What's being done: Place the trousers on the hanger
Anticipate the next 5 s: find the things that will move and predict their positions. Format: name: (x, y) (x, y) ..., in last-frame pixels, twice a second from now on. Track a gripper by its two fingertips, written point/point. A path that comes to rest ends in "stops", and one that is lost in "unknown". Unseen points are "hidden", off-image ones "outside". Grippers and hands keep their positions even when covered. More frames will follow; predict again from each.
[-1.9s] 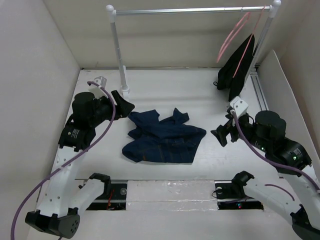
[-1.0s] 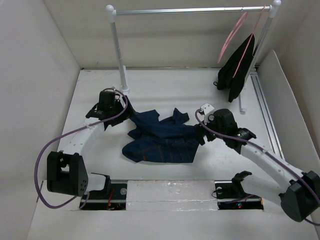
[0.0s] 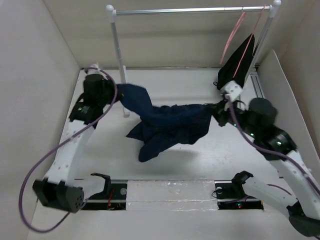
dark blue denim trousers: (165, 121) (137, 99) (165, 129) (171, 123) (171, 122) (171, 122) (171, 122) (171, 121) (169, 116) (172, 121) (170, 127)
robot's left gripper: (122, 91)/(123, 91) (50, 57)/(50, 56) (130, 80)/(130, 80) (126, 99)/(132, 97) (131, 146)/(142, 143) (129, 150)/(139, 148) (126, 148)/(127, 148) (104, 119)/(105, 118) (90, 68)/(91, 67) (75, 89)/(76, 89) (84, 103)/(85, 103)
robot's right gripper: (207, 106)/(207, 106) (230, 94)/(230, 94) (212, 102)/(212, 102) (215, 104)/(226, 101) (200, 151)/(211, 145) (184, 165)/(191, 154) (174, 155)/(174, 154) (190, 160)/(190, 160) (180, 163)/(189, 151) (180, 156)/(180, 156) (193, 161)/(193, 161)

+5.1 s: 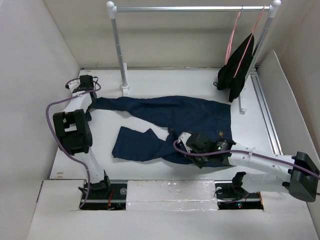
dark blue denim trousers: (169, 128) (171, 132) (172, 136) (173, 145) (173, 145) (173, 145) (175, 137) stops
robot's left gripper: (85, 109)/(86, 109) (69, 110)/(69, 109) (72, 103)/(72, 102) (69, 130)/(72, 125) (82, 129)/(91, 119) (98, 124)/(98, 124) (103, 112)/(104, 111) (111, 105)/(113, 103) (109, 83)/(110, 82) (102, 78)/(104, 77) (103, 82)/(105, 81)
robot's right gripper: (195, 162)/(195, 162) (204, 162)/(204, 162) (207, 165)/(207, 165) (204, 152)/(208, 147) (218, 122)/(231, 121) (224, 123)/(235, 126) (240, 112)/(240, 112) (229, 103)/(233, 104) (149, 165)/(153, 152) (139, 184)/(139, 169) (143, 162)/(143, 162)

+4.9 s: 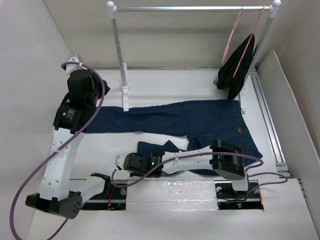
dark blue denim trousers: (177, 134) (175, 139) (175, 137) (175, 136) (175, 136) (175, 136) (175, 135) (171, 135) (169, 137) (165, 138) (163, 139)
robot's left gripper: (103, 82)/(105, 81) (105, 75)/(107, 74) (114, 92)/(116, 92) (149, 116)/(152, 117) (177, 159)/(184, 165) (179, 163)/(183, 166) (170, 157)/(170, 158) (109, 111)/(109, 111) (80, 112)/(80, 111) (68, 123)/(73, 117) (69, 132)/(73, 126)
robot's right gripper: (143, 168)/(143, 168) (163, 130)/(163, 130) (151, 126)/(154, 121) (195, 107)/(195, 107) (219, 120)/(225, 117) (213, 123)/(218, 120) (209, 125)/(213, 121) (205, 127)/(210, 123) (204, 130)/(209, 126) (202, 132)/(207, 127) (201, 137)/(201, 137)

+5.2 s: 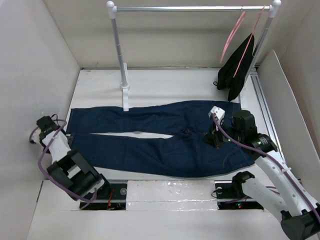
dark blue denim trousers: (162, 139) (162, 139) (162, 139) (165, 138) (169, 137) stops
robot's left gripper: (67, 154)/(70, 147) (72, 162)/(73, 156) (73, 160)/(73, 158) (73, 136)/(74, 135) (92, 122)/(92, 121) (92, 117)/(93, 116) (98, 115)/(98, 114) (98, 115)/(99, 114) (95, 117)/(96, 117) (101, 117)/(101, 117) (104, 117)/(104, 117)
robot's right gripper: (201, 140)/(202, 139) (201, 141)/(203, 138) (202, 140)/(206, 134) (212, 147)/(221, 143) (231, 149)/(239, 153) (240, 152)/(245, 157) (235, 156)/(238, 160) (232, 158)/(233, 158) (230, 125)/(230, 125) (242, 149)/(249, 160) (224, 161)/(228, 165)

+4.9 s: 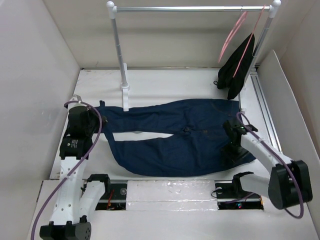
dark blue denim trousers: (170, 136) (171, 136) (172, 128) (170, 126) (169, 126) (169, 126) (168, 123) (167, 128) (166, 132) (165, 127) (162, 124)
robot's left gripper: (104, 117)/(104, 117) (103, 117)/(103, 117) (89, 118)/(90, 118) (77, 114)/(78, 113) (89, 121)/(90, 120) (94, 119)/(95, 119) (78, 119)/(78, 118) (73, 115)/(73, 114) (71, 114)/(72, 113) (62, 117)/(62, 117) (73, 101)/(74, 100)
robot's right gripper: (225, 157)/(231, 164) (227, 161)/(227, 161) (234, 139)/(234, 139) (211, 131)/(224, 129) (243, 123)/(258, 130) (247, 135)/(258, 144) (254, 128)/(254, 128) (254, 129)/(254, 129) (250, 137)/(250, 137) (245, 116)/(245, 116) (241, 108)/(241, 108)

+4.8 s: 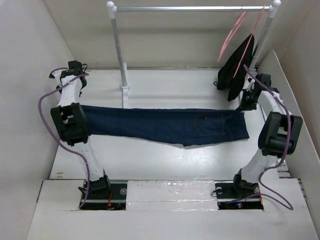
robot's left gripper: (67, 105)/(68, 105) (76, 102)/(77, 101) (66, 98)/(67, 98) (68, 117)/(69, 117) (70, 107)/(70, 106) (63, 112)/(73, 105) (71, 113)/(72, 113) (75, 121)/(77, 119) (74, 123)/(76, 119) (74, 121)/(75, 120) (65, 122)/(65, 121)
robot's right gripper: (241, 110)/(241, 110) (235, 105)/(246, 107) (227, 108)/(242, 110) (217, 115)/(231, 115) (217, 116)/(232, 115) (217, 117)/(233, 117) (213, 120)/(213, 120) (210, 120)/(215, 118) (206, 122)/(211, 120) (200, 128)/(204, 126) (196, 132)/(200, 130)

